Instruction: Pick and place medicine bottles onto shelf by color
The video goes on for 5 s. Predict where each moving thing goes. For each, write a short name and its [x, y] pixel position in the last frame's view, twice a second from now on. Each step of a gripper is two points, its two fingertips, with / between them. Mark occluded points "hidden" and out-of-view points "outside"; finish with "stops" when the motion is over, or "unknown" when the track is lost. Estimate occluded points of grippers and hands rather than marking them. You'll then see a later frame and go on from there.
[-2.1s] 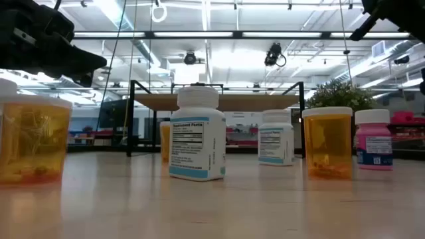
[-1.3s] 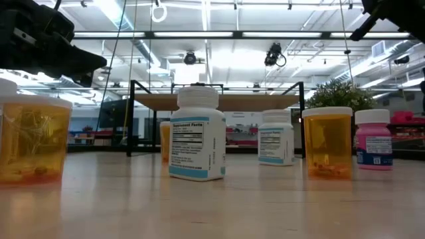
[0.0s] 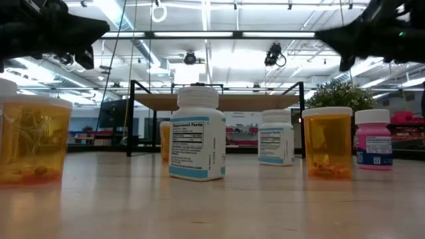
small orange pill bottle: [171, 142] [171, 142] [171, 142] [171, 142] [171, 142] [171, 142] [171, 142] [170, 141] [169, 127] [170, 85] [165, 77]
robot's left gripper: [111, 30]/[109, 27] [120, 37]/[114, 23] [163, 68]/[162, 58] [190, 97]/[187, 92] [181, 121]/[176, 116] [175, 143]/[168, 142] [177, 140]/[171, 138] [177, 139]/[174, 138] [172, 127]/[170, 125] [176, 71]/[175, 68] [169, 63]/[173, 61]
robot's right gripper: [312, 39]/[312, 39] [317, 19]/[317, 19] [312, 40]/[312, 40] [306, 51]/[306, 51] stops

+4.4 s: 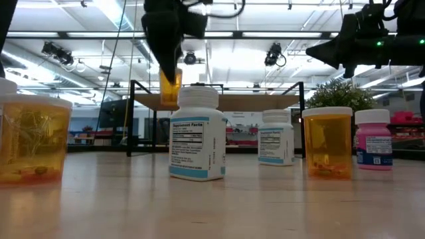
small orange pill bottle: [171, 86] [166, 79] [161, 71] [164, 73] [172, 83] [172, 86] [173, 92] stops
robot's left gripper: [174, 82]/[172, 79] [177, 58]/[180, 56] [158, 71]/[164, 69] [168, 74]/[174, 72] [171, 85]/[177, 84] [170, 86]/[177, 84] [169, 86]/[177, 84] [167, 71]/[173, 69] [174, 79]/[175, 79] [170, 81]/[170, 81] [172, 83]/[172, 83]

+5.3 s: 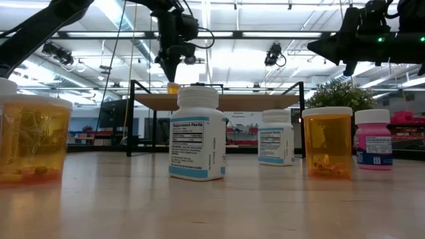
white medicine bottle: [1, 129] [1, 129] [1, 129] [1, 129] [1, 129] [1, 129] [1, 129] [1, 129] [1, 129] [2, 129] [43, 94]
robot's left gripper: [172, 83]/[172, 83] [173, 91]/[173, 91] [171, 81]/[171, 81] [179, 62]/[180, 61] [194, 23]/[197, 16] [109, 41]/[106, 27] [41, 62]/[24, 41] [5, 84]/outside outside outside [23, 91]/[12, 83]

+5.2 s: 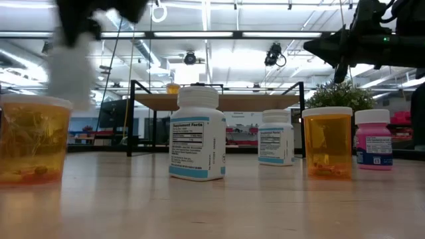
white medicine bottle: [70, 71] [144, 53] [177, 58] [174, 69] [166, 73] [162, 76] stops
robot's left gripper: [84, 60]/[82, 46] [153, 41]/[156, 33] [178, 59]/[182, 54] [172, 67]/[175, 63] [162, 69]/[164, 66] [162, 70]/[165, 66] [161, 70]/[163, 67] [162, 69]/[164, 66] [173, 38]/[177, 33] [167, 18]/[169, 9] [153, 43]/[154, 34]
robot's right gripper: [304, 46]/[304, 46] [304, 44]/[304, 44] [303, 48]/[303, 48] [304, 46]/[304, 46] [304, 46]/[304, 46] [304, 46]/[304, 46] [304, 46]/[304, 46] [304, 46]/[304, 46] [304, 45]/[304, 45] [304, 40]/[304, 40] [271, 33]/[270, 39]

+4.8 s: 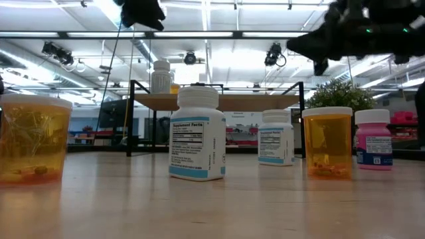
robot's left gripper: [163, 30]/[164, 20] [157, 39]/[157, 31] [152, 40]/[152, 35] [157, 38]/[158, 34] [159, 37]/[160, 34] [158, 44]/[158, 41] [155, 39]/[154, 35] [152, 37]/[150, 33] stops
robot's right gripper: [285, 44]/[285, 45] [269, 39]/[266, 48] [267, 76]/[269, 84] [266, 67]/[268, 77] [260, 71]/[261, 78] [263, 80]/[266, 88] [268, 96]/[270, 102] [269, 100]/[273, 105] [274, 110]/[278, 114] [269, 109]/[275, 114] [274, 121]/[279, 124]

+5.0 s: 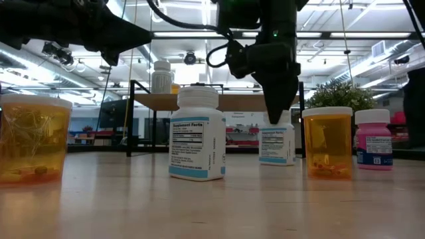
white bottle with blue label: [278, 138] [276, 138] [271, 111] [266, 84] [266, 78] [266, 74] [270, 75] [269, 77] [268, 79] [267, 85] [270, 87]
robot's right gripper: [274, 121]/[279, 124] [270, 121]/[274, 123] [263, 105]/[267, 109] [250, 55]/[255, 60] [260, 68]/[265, 71] [261, 65]/[267, 68] [265, 66]/[272, 69] [264, 66]/[272, 69] [262, 70]/[270, 73] [259, 78]/[266, 81] [264, 79]/[271, 82]

